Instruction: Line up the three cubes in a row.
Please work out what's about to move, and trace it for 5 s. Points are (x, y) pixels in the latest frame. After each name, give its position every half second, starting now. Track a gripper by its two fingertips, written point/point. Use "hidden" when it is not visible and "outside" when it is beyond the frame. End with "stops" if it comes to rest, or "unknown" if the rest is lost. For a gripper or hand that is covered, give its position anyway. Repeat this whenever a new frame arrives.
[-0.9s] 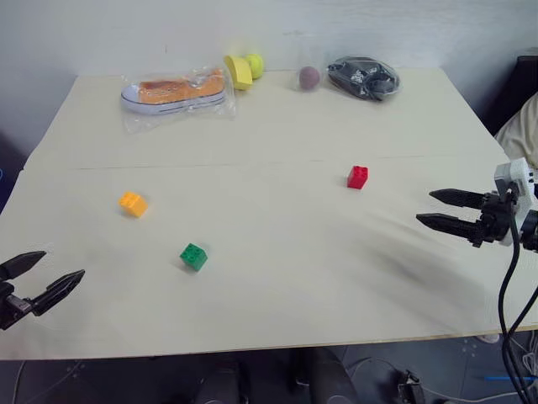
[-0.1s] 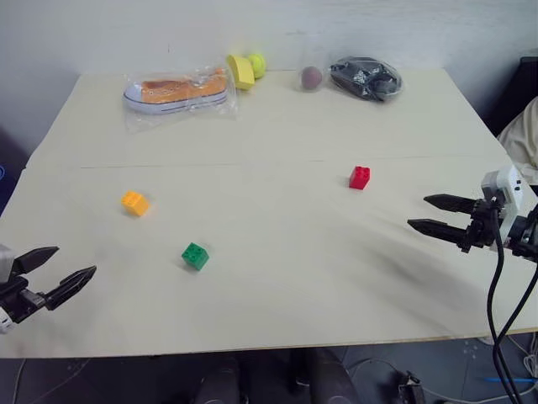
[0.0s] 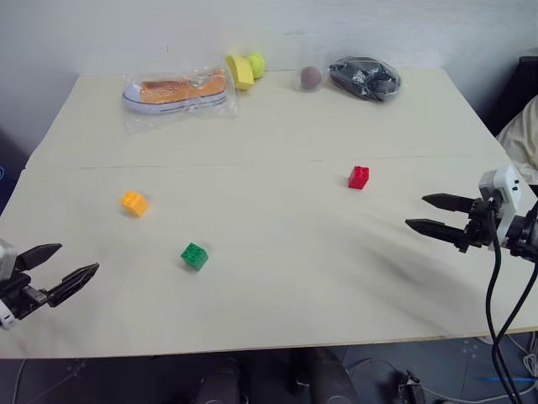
red cube: (359, 178) (357, 176) (353, 176) (348, 175) (339, 228) (322, 269) (319, 272) (321, 275) stops
green cube: (194, 257) (192, 258) (189, 259) (185, 260) (189, 258) (192, 257) (192, 257) (196, 253) (197, 247) (202, 250) (224, 263)
left gripper: (62, 245)/(99, 264) (179, 208)/(195, 249) (212, 195)/(223, 242) (224, 189)/(235, 237) (234, 208)/(239, 257) (235, 227)/(238, 274) (192, 225)/(209, 262) (167, 239)/(196, 263) (187, 241)/(216, 258) (196, 243)/(223, 257) (223, 255)/(239, 272)
right gripper: (421, 198)/(404, 221) (379, 170)/(352, 178) (365, 165)/(341, 170) (357, 164)/(339, 172) (332, 221)/(327, 237) (308, 259)/(313, 282) (318, 237)/(325, 273) (329, 219)/(339, 266) (322, 210)/(332, 261) (325, 210)/(334, 262) (331, 224)/(341, 277)

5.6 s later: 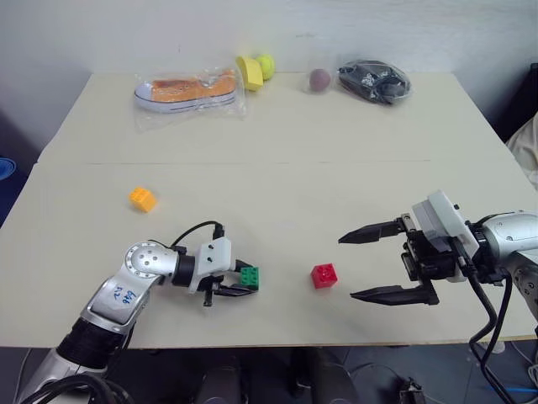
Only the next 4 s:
yellow-orange cube: (143, 199) (144, 198) (146, 197) (136, 201) (142, 200) (182, 240) (192, 288) (190, 276) (188, 276)
left gripper: (255, 268)/(258, 290) (188, 252)/(206, 270) (103, 231)/(139, 246) (132, 191)/(156, 205) (140, 194)/(155, 203) (182, 232)/(191, 249) (199, 277)/(198, 300) (197, 265)/(198, 288) (162, 257)/(156, 300)
right gripper: (338, 242)/(350, 295) (332, 231)/(343, 283) (324, 219)/(335, 270) (317, 195)/(318, 243) (319, 189)/(315, 234) (325, 213)/(329, 260) (335, 227)/(341, 276) (337, 226)/(343, 274) (365, 238)/(373, 286)

